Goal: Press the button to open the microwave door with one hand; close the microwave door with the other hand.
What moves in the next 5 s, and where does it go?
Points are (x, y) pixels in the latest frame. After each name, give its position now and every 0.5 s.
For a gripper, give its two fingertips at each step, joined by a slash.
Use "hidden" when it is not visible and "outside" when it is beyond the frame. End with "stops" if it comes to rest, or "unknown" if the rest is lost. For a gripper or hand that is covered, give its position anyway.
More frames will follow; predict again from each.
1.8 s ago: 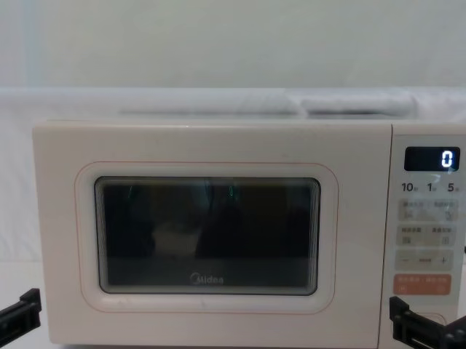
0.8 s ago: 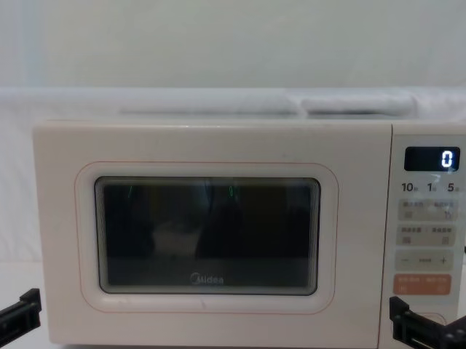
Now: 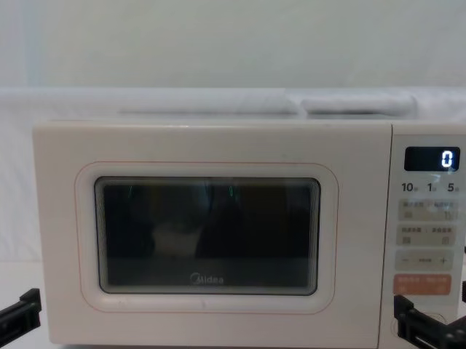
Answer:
right gripper: (399, 301)/(465, 289) (417, 298)/(452, 291) (426, 298)/(448, 294) (435, 297)/(444, 297) (431, 312)/(440, 311) (426, 325)/(436, 325) (421, 332)/(429, 331) (417, 330)/(426, 329) (418, 326)/(426, 325) (416, 321)/(425, 320) (413, 319)/(422, 318)

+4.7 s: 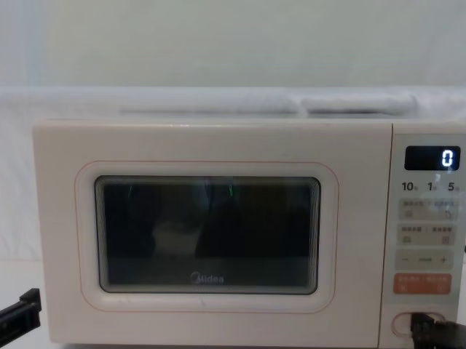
cream microwave door: (212, 234) (210, 242) (207, 249) (137, 251) (51, 250) (34, 250) stops
right gripper: (415, 319)/(424, 318) (412, 319)/(421, 318) (409, 318)/(418, 318) (419, 317)/(428, 316) (433, 315)/(442, 314) (446, 314)/(454, 313) (460, 313)/(465, 312) (450, 323)/(465, 319) (440, 334)/(465, 327) (430, 345)/(465, 334) (430, 345)/(465, 334)

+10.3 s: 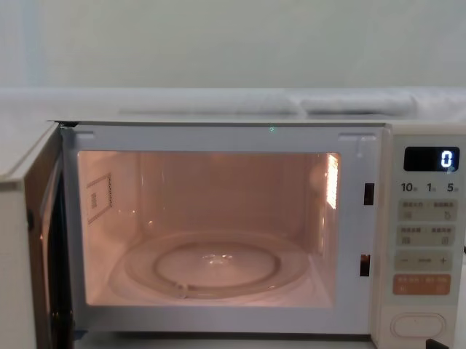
cream microwave door: (34, 250) (34, 250) (63, 252) (146, 254) (205, 252) (214, 246) (216, 242) (217, 238) stops
left gripper: outside outside (26, 180)/(34, 184) (88, 164)/(96, 167) (156, 148)/(163, 151) (178, 143)/(186, 145) (197, 152)/(205, 154) (205, 159)/(213, 161) (209, 163)/(216, 165) (212, 164)/(219, 166) (213, 164)/(220, 167)

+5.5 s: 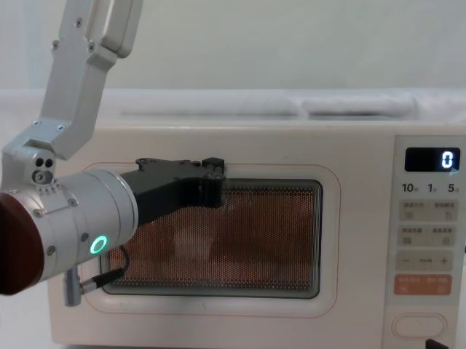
left gripper: (214, 165)/(221, 167) (214, 162)/(221, 164) (213, 159)/(221, 161) (214, 159)/(221, 161) (215, 162)/(222, 164) (212, 162)/(220, 164) (210, 154)/(217, 157) (191, 174)/(200, 176) (148, 213)/(178, 218) (103, 254)/(158, 262) (67, 288)/(140, 299)

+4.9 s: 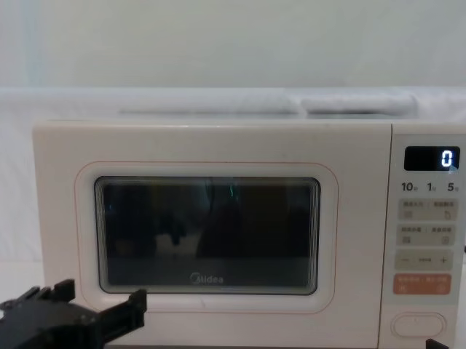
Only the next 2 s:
left gripper: (68, 286)/(141, 297) (63, 295)/(136, 306) stops

